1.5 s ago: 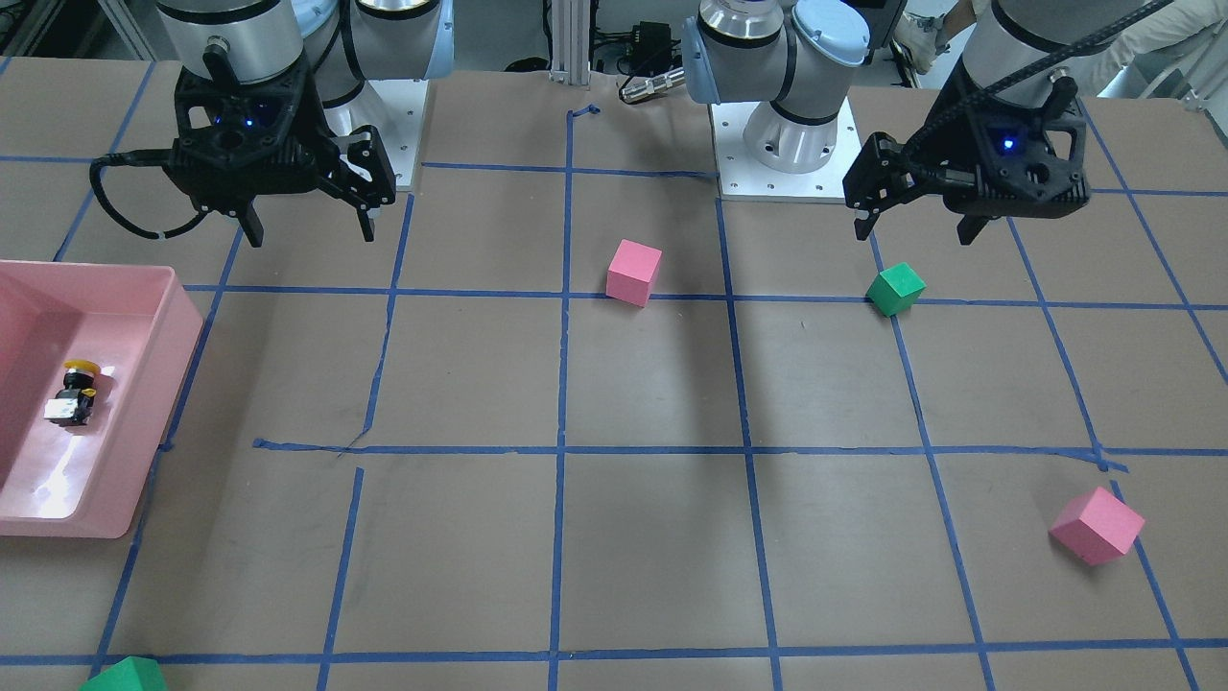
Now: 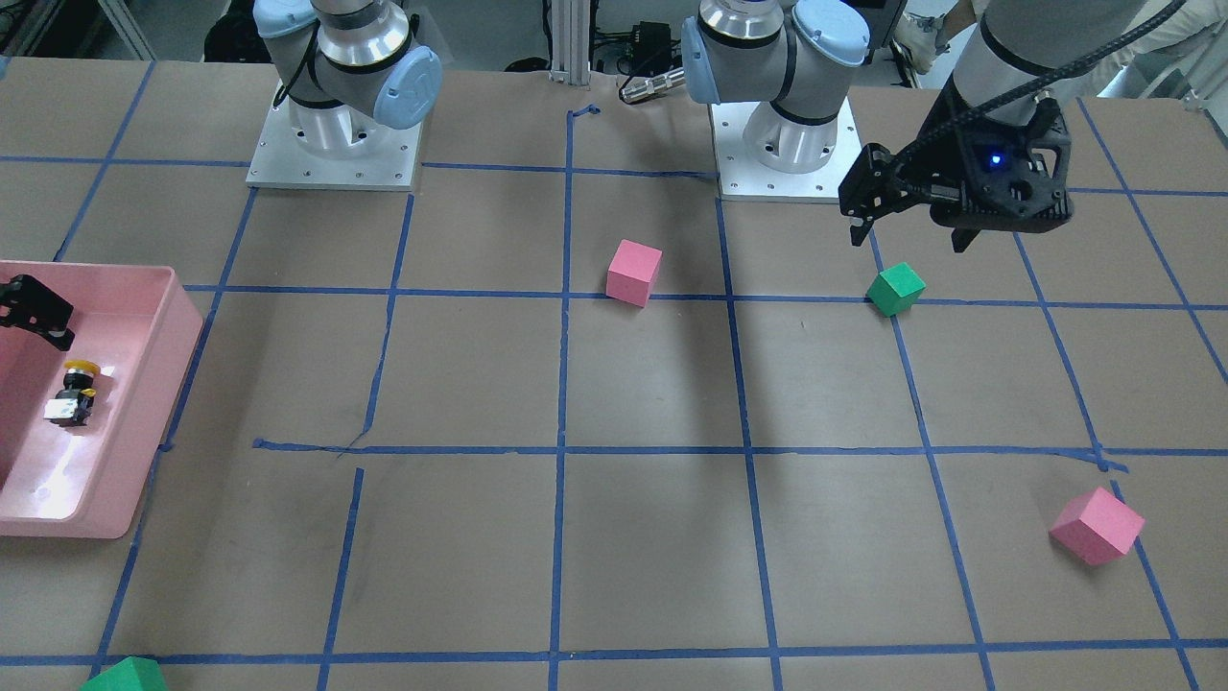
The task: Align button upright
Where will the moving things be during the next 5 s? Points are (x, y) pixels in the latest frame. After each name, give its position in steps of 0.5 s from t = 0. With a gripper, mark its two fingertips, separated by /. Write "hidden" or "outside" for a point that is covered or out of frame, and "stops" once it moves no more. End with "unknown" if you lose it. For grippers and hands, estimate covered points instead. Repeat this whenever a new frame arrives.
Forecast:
yellow-capped push button: (73, 393) (73, 393) (73, 393) (73, 393) (73, 393) (73, 393) (73, 393) (71, 393) (115, 400) (168, 407) (222, 415)
robot's left gripper: (949, 245)/(857, 240) (950, 246)/(858, 241) (950, 246)/(859, 241) (950, 246)/(859, 241) (950, 246)/(859, 241) (949, 250)/(858, 245) (949, 270)/(860, 262) (959, 270)/(870, 262) (957, 268)/(869, 260) stops
robot's right gripper: (80, 342)/outside (106, 357)/(31, 359) (117, 364)/(44, 366) (116, 370)/(44, 371) (113, 387)/(41, 388) (120, 394)/(51, 391) (119, 395)/(56, 391) (103, 397)/(72, 396) (75, 394)/(43, 392) (59, 391)/(22, 390) (227, 410)/(188, 411)

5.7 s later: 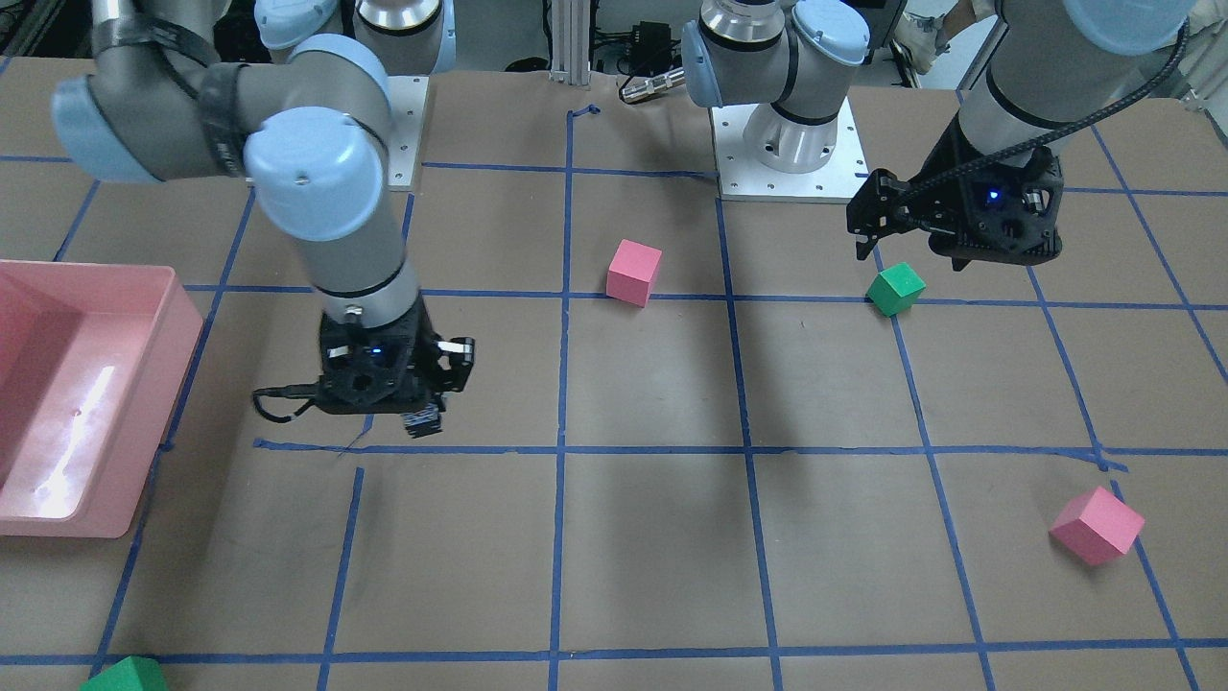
yellow-capped push button: (424, 405) (479, 411) (534, 417) (576, 423) stops
robot's left gripper: (947, 263)/(861, 254) (945, 263)/(860, 254) (945, 264)/(859, 255) (942, 265)/(857, 255) (942, 265)/(857, 255) (941, 266)/(856, 256) (941, 266)/(856, 256) (943, 263)/(856, 253) (946, 267)/(858, 256) (953, 274)/(865, 264) (919, 308)/(836, 295)
robot's right gripper: (530, 398)/(497, 399) (594, 418)/(564, 417) (595, 423)/(566, 421) (593, 421)/(564, 419) (602, 420)/(556, 418) (597, 404)/(526, 403) (469, 318)/(383, 318) (369, 230)/(269, 233) (362, 228)/(260, 234) stops

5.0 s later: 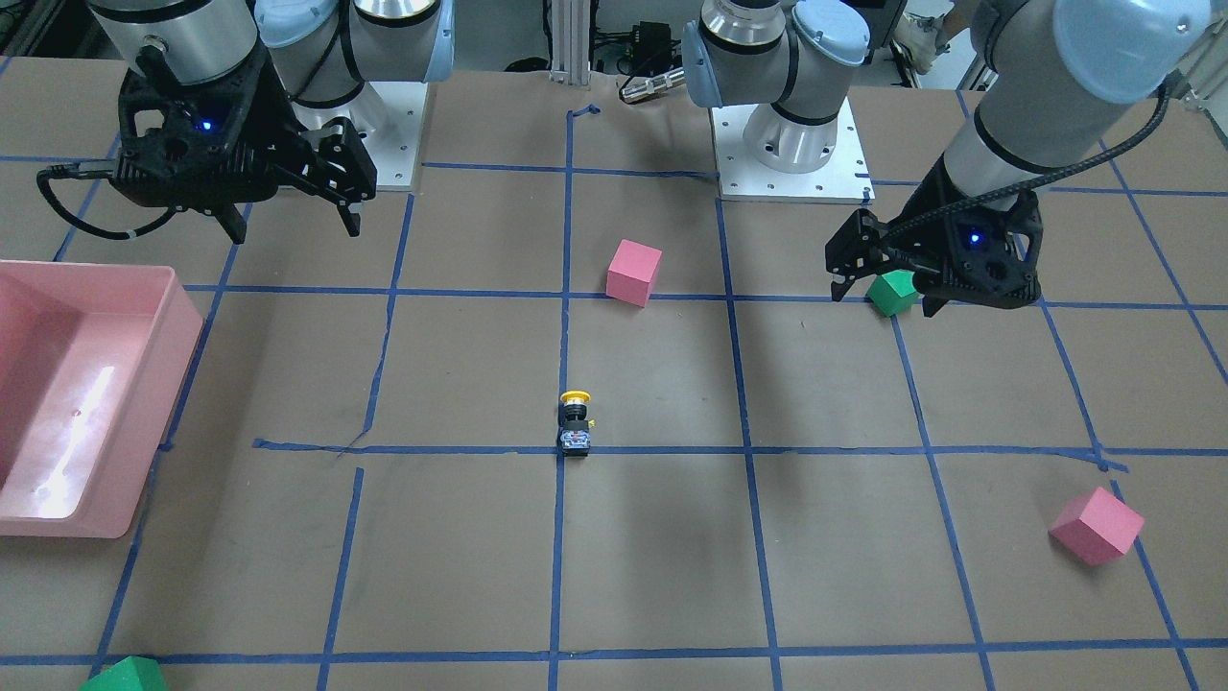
yellow-capped push button: (576, 424) (576, 424) (576, 424) (576, 424) (576, 424) (576, 424) (576, 424) (578, 423) (579, 420) (573, 412) (558, 399)
robot's left gripper: (921, 305)/(838, 292) (859, 339)/(777, 324) (740, 361)/(665, 352) (659, 352)/(590, 343) (634, 370)/(568, 362) (618, 396)/(554, 388) (607, 411)/(548, 403) (586, 417)/(559, 415) (586, 413)/(559, 417) (560, 393)/(541, 410) (542, 377)/(532, 400)

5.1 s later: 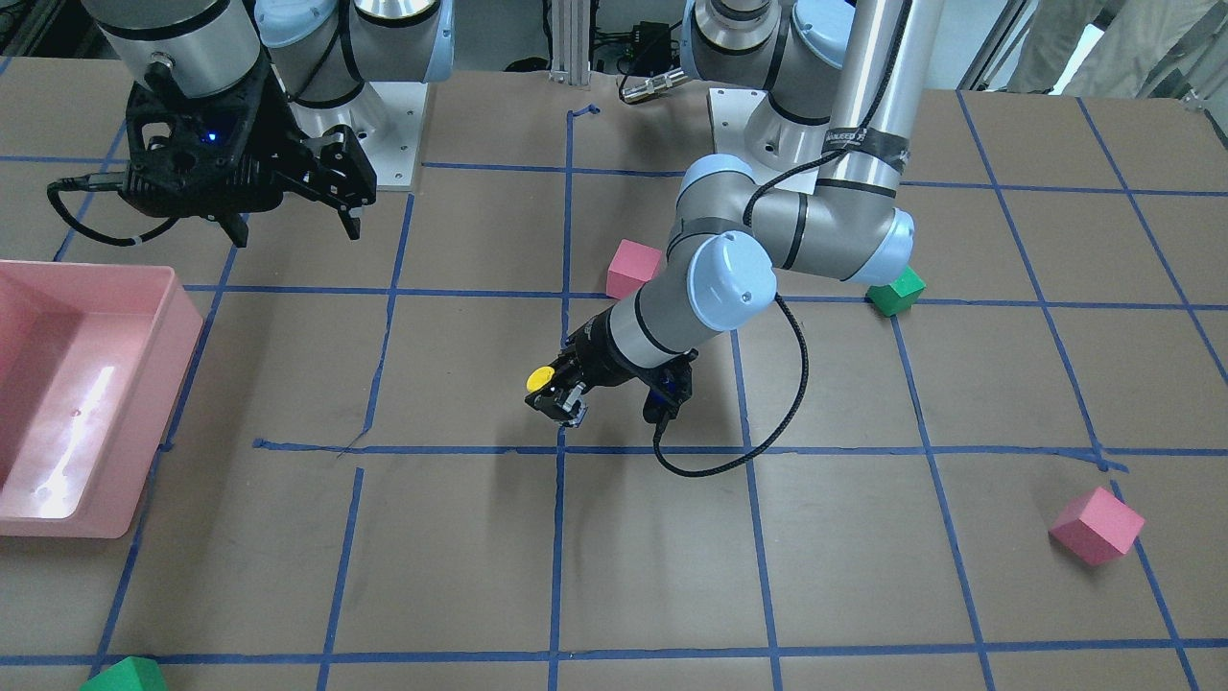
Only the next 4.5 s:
robot's left gripper: (543, 375)/(533, 398) (554, 369)/(546, 393) (552, 369)/(544, 393) (551, 369)/(543, 393) (563, 357)/(545, 412) (592, 380)/(573, 435) (706, 410)/(658, 445) (824, 361)/(751, 380) (916, 310)/(831, 320) (945, 281)/(859, 295)

